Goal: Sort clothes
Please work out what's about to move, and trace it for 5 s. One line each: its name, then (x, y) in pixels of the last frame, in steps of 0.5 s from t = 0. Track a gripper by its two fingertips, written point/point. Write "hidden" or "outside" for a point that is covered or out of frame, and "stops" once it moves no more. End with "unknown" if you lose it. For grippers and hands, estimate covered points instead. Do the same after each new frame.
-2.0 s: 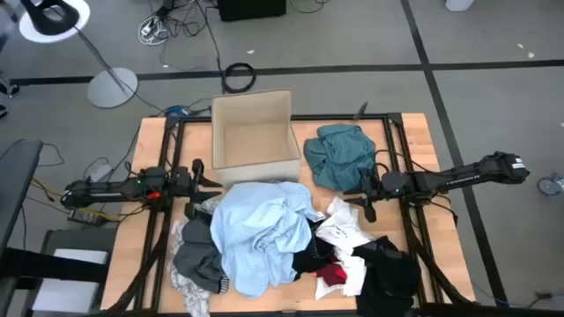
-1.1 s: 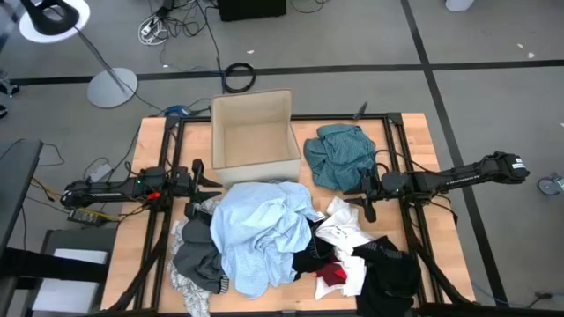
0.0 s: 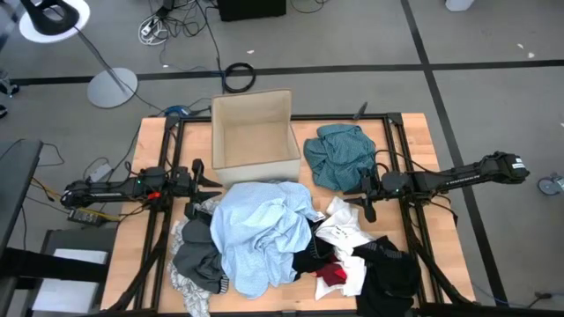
robot's left gripper: (222, 187)/(222, 193) (222, 187)/(222, 193) (222, 187)/(222, 193) (222, 187)/(222, 193) (222, 187)/(222, 193) (221, 185)/(220, 192) (218, 186)/(217, 192) (230, 192)/(230, 199) (258, 210)/(256, 218) (262, 207)/(263, 216) (252, 213)/(253, 221)

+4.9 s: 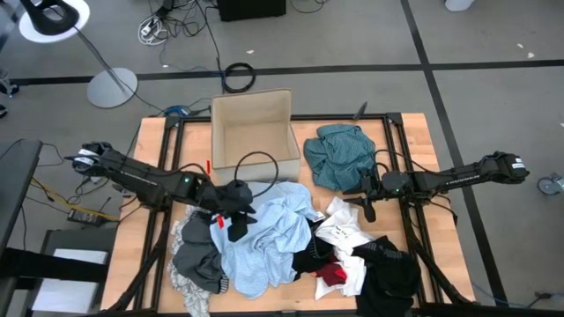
light blue garment: (262, 233) (264, 231) (267, 229) (268, 191) (268, 151) (262, 143) (256, 134) (251, 131) (253, 143) stops
robot's left gripper: (255, 213)/(256, 221) (251, 218)/(251, 221) (262, 209)/(262, 209) (266, 156)/(266, 156) (250, 75)/(250, 75) (222, 22)/(222, 22) (238, 51)/(238, 51) (241, 99)/(241, 99) (257, 124)/(258, 125) (256, 133)/(262, 138) (254, 115)/(259, 121)

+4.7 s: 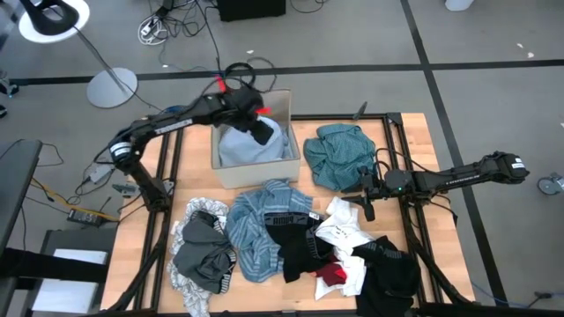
robot's left gripper: (258, 124)/(264, 129) (254, 123)/(259, 130) (244, 167)/(245, 174) (242, 191)/(242, 199) stops
robot's right gripper: (342, 198)/(341, 192) (342, 198)/(341, 192) (342, 198)/(341, 192) (341, 198)/(341, 191) (341, 196)/(340, 190) (342, 198)/(342, 192) (346, 199)/(345, 194) (337, 214)/(337, 205) (335, 232)/(334, 220) (338, 226)/(338, 225) (345, 211)/(345, 211)

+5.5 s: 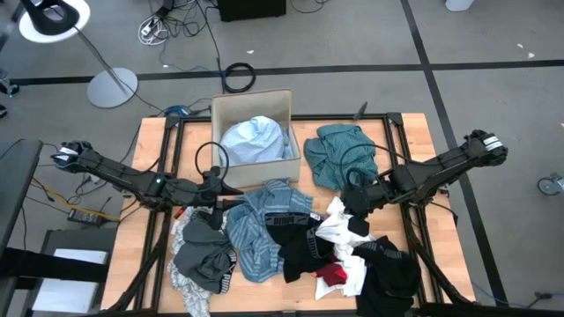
white garment: (342, 225) (342, 225) (344, 226) (346, 220) (319, 181) (285, 135) (262, 125) (251, 139) stops
robot's right gripper: (344, 214)/(344, 212) (331, 235)/(332, 225) (337, 236)/(337, 234) (345, 214)/(345, 214) (330, 173)/(330, 173) (286, 109)/(286, 108) (248, 94)/(248, 93) (248, 131)/(249, 129) (260, 135)/(265, 127) (302, 148)/(307, 138) (341, 201)/(349, 191)

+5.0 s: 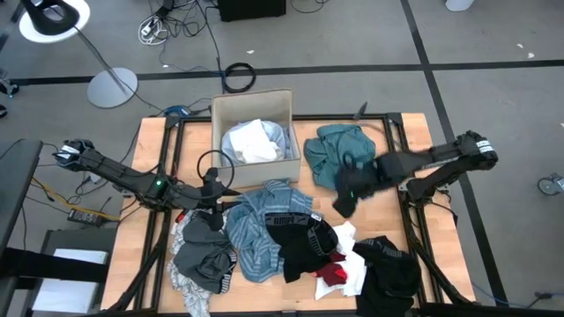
white sock: (345, 241) (345, 242) (345, 239) (340, 213) (318, 179) (288, 165) (259, 150) stops
robot's right gripper: (341, 201)/(349, 191) (349, 226)/(358, 219) (347, 230)/(350, 228) (350, 202)/(350, 202) (315, 146)/(315, 146) (263, 104)/(263, 104) (258, 135)/(259, 134) (259, 137)/(264, 128) (289, 135)/(294, 124) (328, 196)/(335, 182) (345, 242)/(352, 229)

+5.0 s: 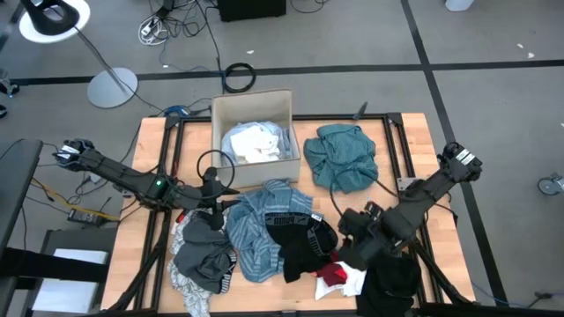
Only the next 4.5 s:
white sock: (345, 278) (345, 278) (349, 269) (352, 261) (355, 252) (352, 246) (352, 245) (352, 245) (351, 244) (349, 236)
red sock: (331, 270) (331, 270) (335, 265) (338, 259) (341, 254) stops
black garment: (387, 276) (387, 276) (383, 270) (379, 265) (375, 260) (378, 252) stops
robot's right gripper: (345, 242)/(352, 229) (356, 263)/(364, 252) (358, 270)/(364, 262) (365, 262)/(365, 261) (372, 231)/(372, 231) (357, 231)/(360, 227) (350, 224)/(350, 224) (355, 227)/(358, 224) (354, 236)/(360, 228) (357, 216)/(357, 216)

